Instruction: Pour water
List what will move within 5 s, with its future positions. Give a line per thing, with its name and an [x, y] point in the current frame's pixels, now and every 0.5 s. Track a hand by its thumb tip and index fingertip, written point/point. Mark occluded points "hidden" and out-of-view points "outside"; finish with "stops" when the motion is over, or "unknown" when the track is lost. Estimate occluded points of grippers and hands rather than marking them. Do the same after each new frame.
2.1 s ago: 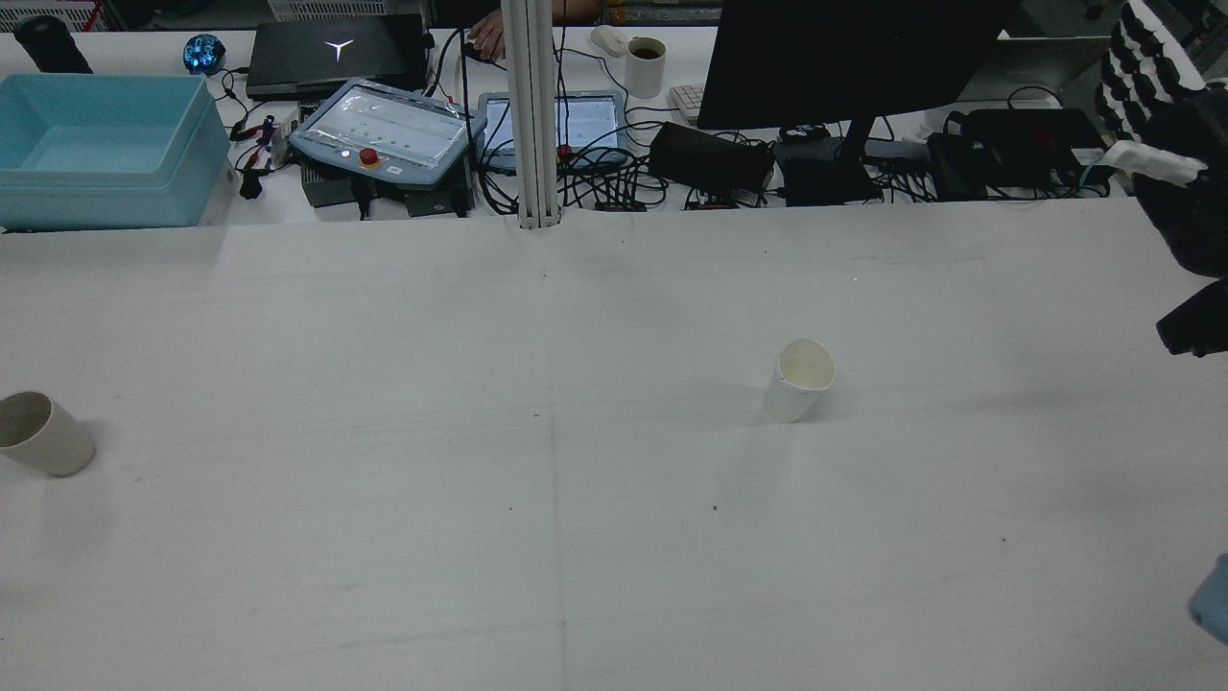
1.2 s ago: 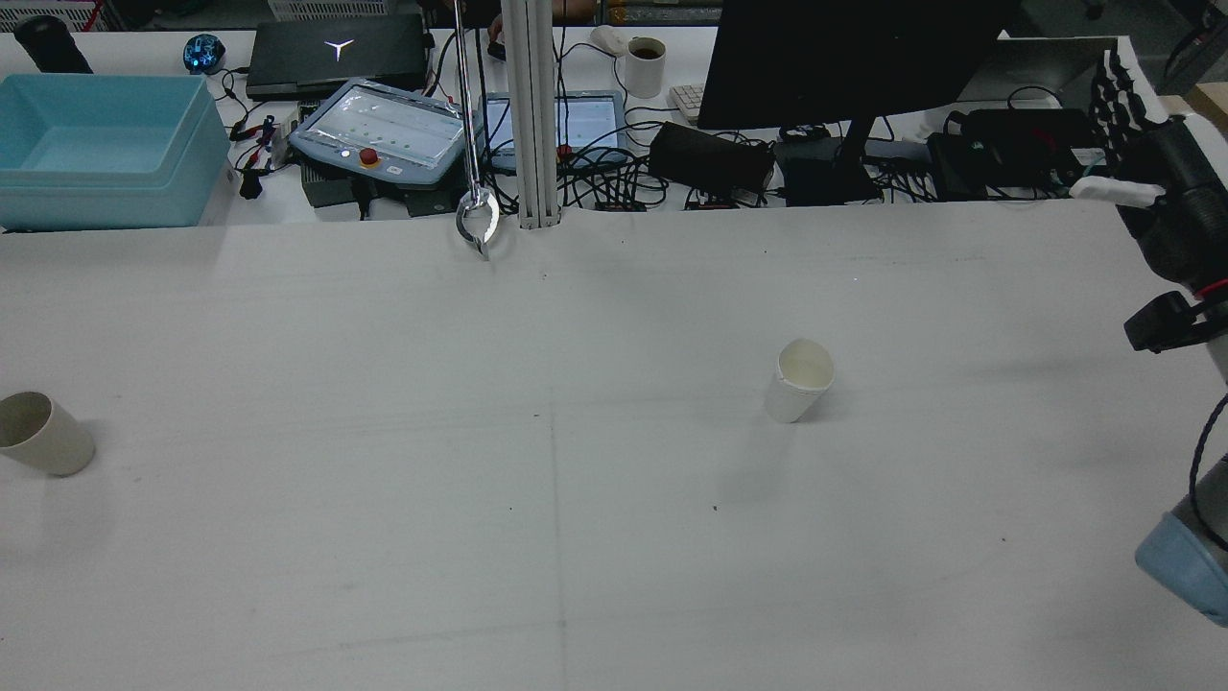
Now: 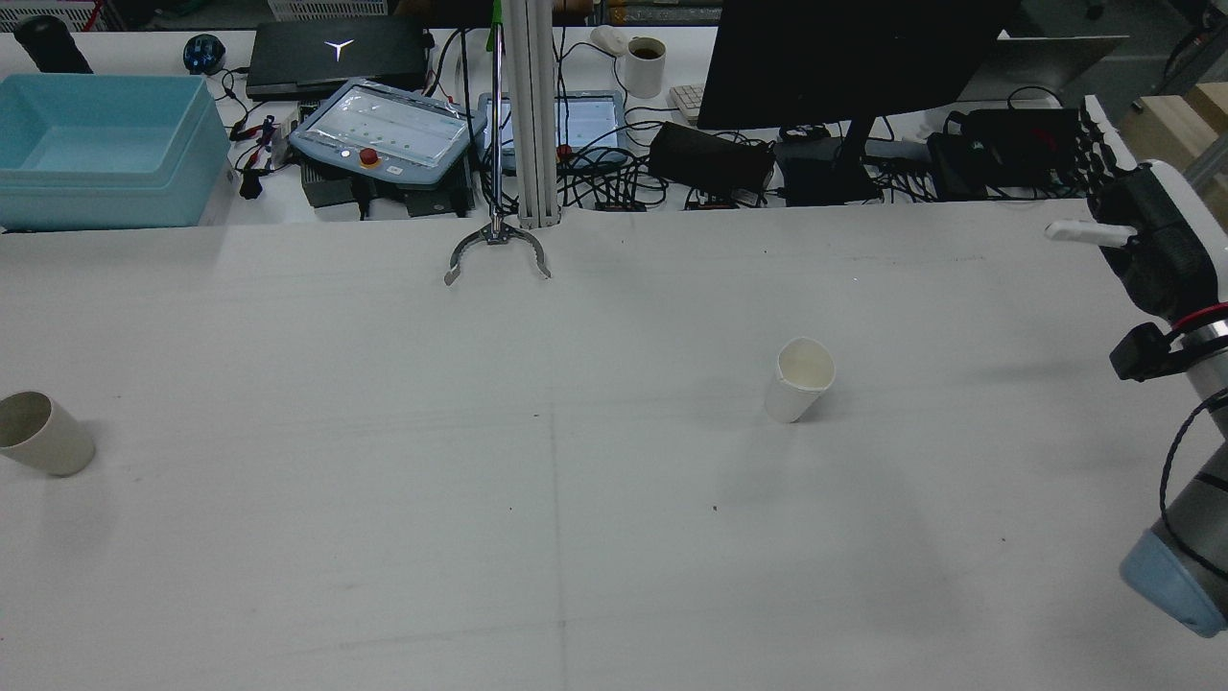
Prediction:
beige paper cup: [42, 434] [42, 434] [42, 434] [42, 434] [42, 434] [45, 433] [48, 432] [47, 431] [46, 430] [43, 425] [48, 410]
left robot hand: outside outside outside outside [9, 508]/[25, 343] [30, 498]/[64, 334] [46, 487]/[78, 333] [57, 476]/[81, 338] [65, 462]/[86, 346] [64, 456]/[89, 358] [69, 441]/[94, 344]
right robot hand: [1048, 230]/[1090, 98] [1040, 238]/[1080, 104] [1040, 240]/[1078, 106] [1038, 239]/[1076, 104] [1033, 235]/[1068, 101] [1031, 235]/[1064, 101] [1028, 239]/[1060, 105] [1022, 244]/[1053, 111] [1015, 250]/[1044, 117] [1006, 254]/[1031, 124] [893, 318]/[913, 193]

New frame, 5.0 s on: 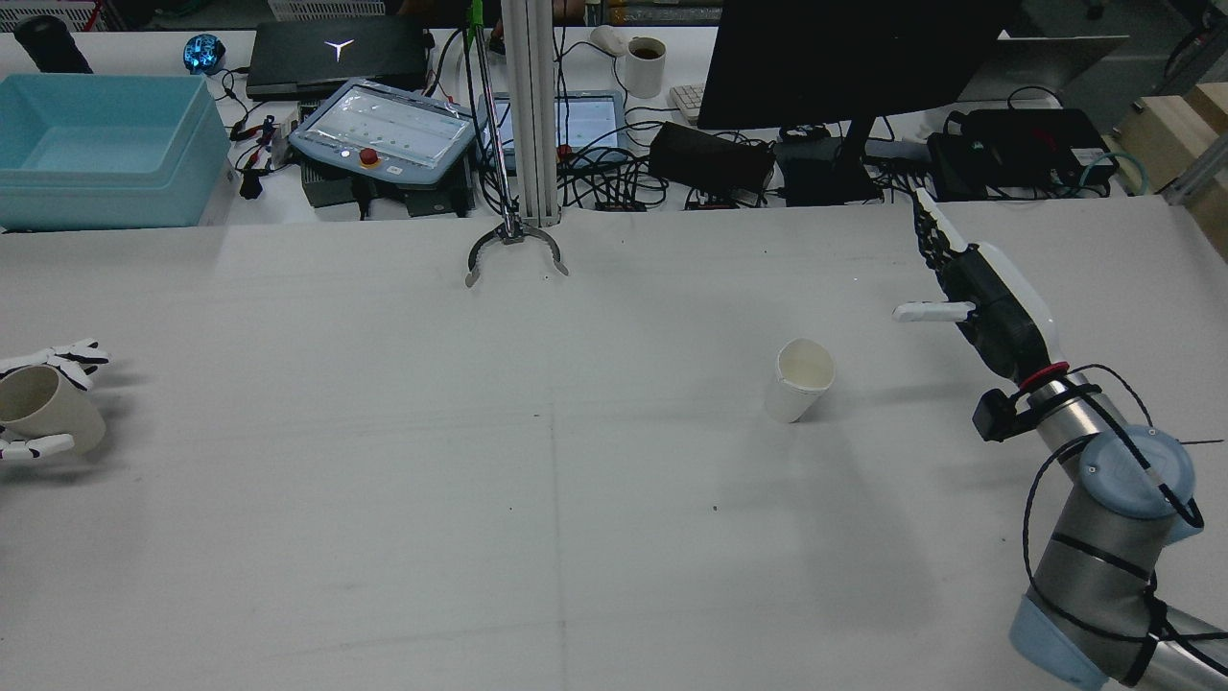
white paper cup: [798, 380] [798, 380] [798, 380] [798, 380] [799, 379] [800, 378] [800, 378] [800, 378] [800, 380] [787, 380] [807, 324]
beige paper cup: [50, 409] [31, 419] [21, 426] [17, 430] [17, 430] [17, 430] [16, 431] [13, 432] [11, 432] [8, 433] [23, 419]
left robot hand: [71, 440]/[96, 344] [52, 451]/[77, 351] [40, 459]/[65, 357] [35, 463]/[61, 361] [35, 463]/[61, 361] [34, 463]/[61, 361] [33, 464]/[58, 362] [31, 464]/[58, 363] [31, 465]/[56, 363] [26, 466]/[53, 366] [40, 452]/[68, 348]
right robot hand: [898, 313]/[917, 188] [840, 374]/[873, 247] [814, 406]/[857, 280] [801, 421]/[847, 300] [793, 420]/[840, 301] [779, 414]/[827, 299] [769, 412]/[817, 295] [771, 413]/[808, 301] [767, 403]/[809, 301] [747, 401]/[789, 291] [766, 347]/[807, 234]

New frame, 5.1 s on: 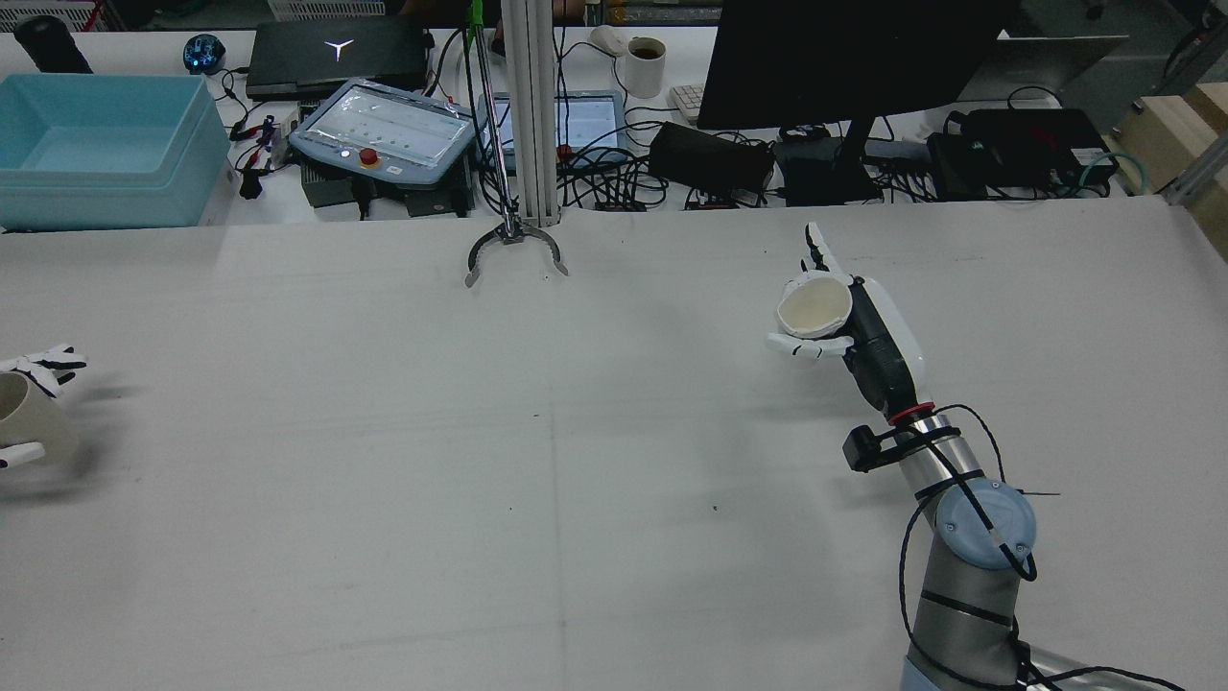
white paper cup: [810, 315] [835, 284] [849, 265] [856, 245] [803, 225] [728, 228] [735, 250] [749, 273] [769, 284] [806, 263] [841, 215]
beige paper cup: [25, 417] [154, 371] [316, 368] [492, 410] [569, 423] [605, 435] [613, 441] [618, 447] [620, 447] [612, 431] [472, 384]
left robot hand: [42, 449]/[71, 345] [177, 407]/[216, 307] [336, 410]/[374, 308] [508, 458]/[547, 351] [586, 468]/[619, 364] [621, 482]/[657, 375] [628, 489]/[665, 380] [633, 495]/[670, 384] [635, 495]/[671, 384] [627, 479]/[664, 368] [490, 425]/[528, 322]
right robot hand: [769, 338]/[810, 225] [791, 301]/[827, 188] [801, 281]/[836, 173] [804, 264]/[838, 159] [750, 251]/[774, 132] [693, 281]/[720, 88] [709, 305]/[714, 105] [732, 328]/[712, 127] [759, 340]/[721, 142] [800, 319]/[765, 132] [798, 262]/[808, 111]

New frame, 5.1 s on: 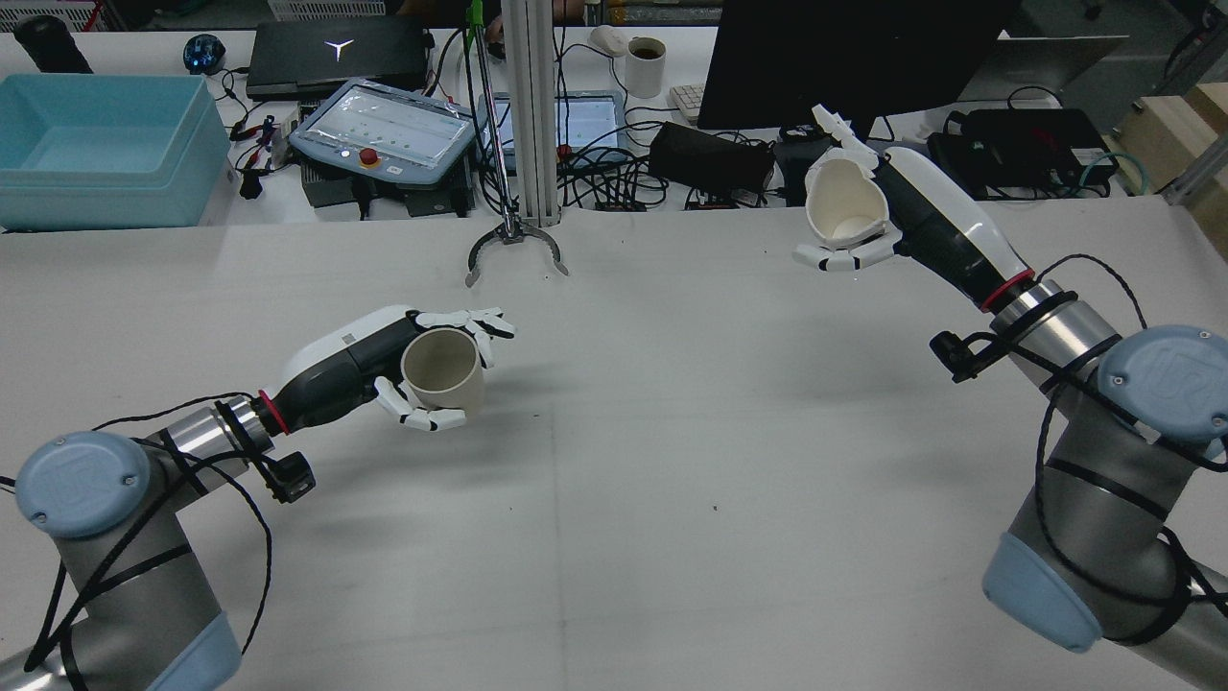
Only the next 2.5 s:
white paper cup: [846, 205] [818, 269] [710, 380] [625, 380] [562, 366] [528, 347]
beige paper cup: [443, 374] [153, 368] [24, 403] [3, 423] [3, 428] [29, 380]
left robot hand: [462, 415]/[501, 313] [182, 400]/[208, 305] [45, 427]/[70, 344] [6, 443]/[31, 359] [0, 453]/[10, 370] outside
right robot hand: [796, 251]/[816, 108] [798, 269]/[838, 156] [790, 283]/[829, 173] [787, 291]/[824, 181] [782, 294]/[821, 185] [779, 297]/[818, 188]

